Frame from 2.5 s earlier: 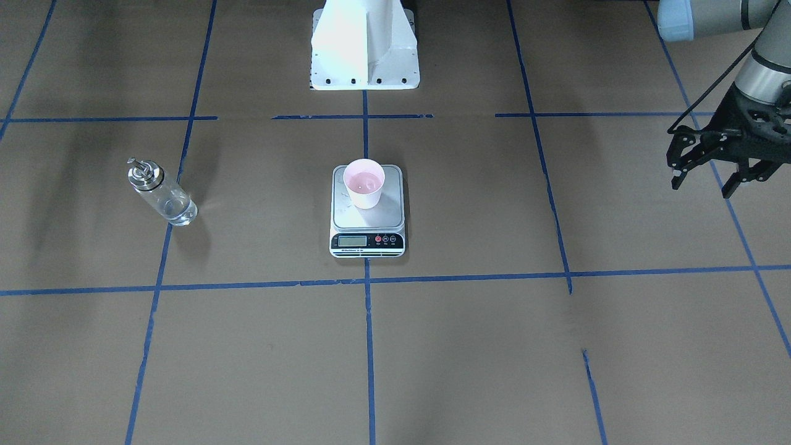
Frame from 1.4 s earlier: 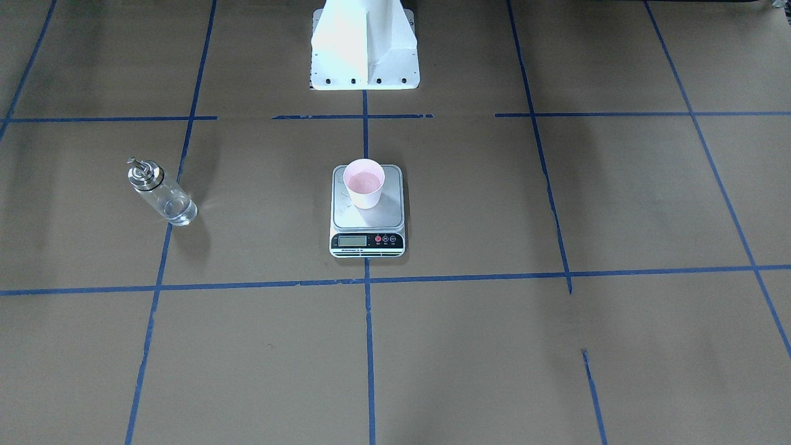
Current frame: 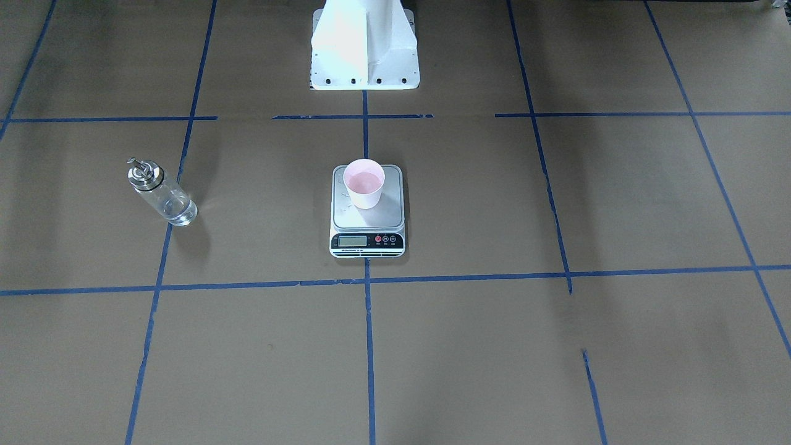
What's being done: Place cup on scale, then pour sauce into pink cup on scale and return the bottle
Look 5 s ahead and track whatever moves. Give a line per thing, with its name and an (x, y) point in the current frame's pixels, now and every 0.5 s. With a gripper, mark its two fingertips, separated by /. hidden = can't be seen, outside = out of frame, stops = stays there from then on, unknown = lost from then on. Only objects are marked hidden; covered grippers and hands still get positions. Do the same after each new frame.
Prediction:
robot's left gripper: outside outside outside outside outside outside outside outside outside outside/(787, 181) outside

